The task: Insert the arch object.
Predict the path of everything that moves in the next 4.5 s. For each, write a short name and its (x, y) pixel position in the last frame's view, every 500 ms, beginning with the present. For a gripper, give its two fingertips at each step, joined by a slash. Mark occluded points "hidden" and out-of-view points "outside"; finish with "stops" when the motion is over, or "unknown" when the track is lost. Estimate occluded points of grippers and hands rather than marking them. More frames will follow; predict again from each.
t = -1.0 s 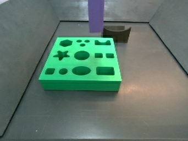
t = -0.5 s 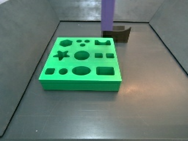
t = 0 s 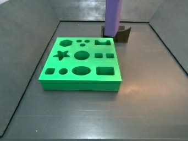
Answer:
purple arch block: (113, 13) (110, 16) (110, 21) (108, 23) (104, 23) (106, 22) (107, 23) (106, 29) (105, 36) (105, 36)
gripper: outside (112, 5)/(102, 2) (108, 12)/(102, 8) (104, 16)/(101, 12) (97, 15)/(98, 11) (97, 13)/(98, 9) (100, 14)/(100, 10) (99, 20)/(100, 16) (99, 28)/(100, 24) (99, 29)/(99, 25)

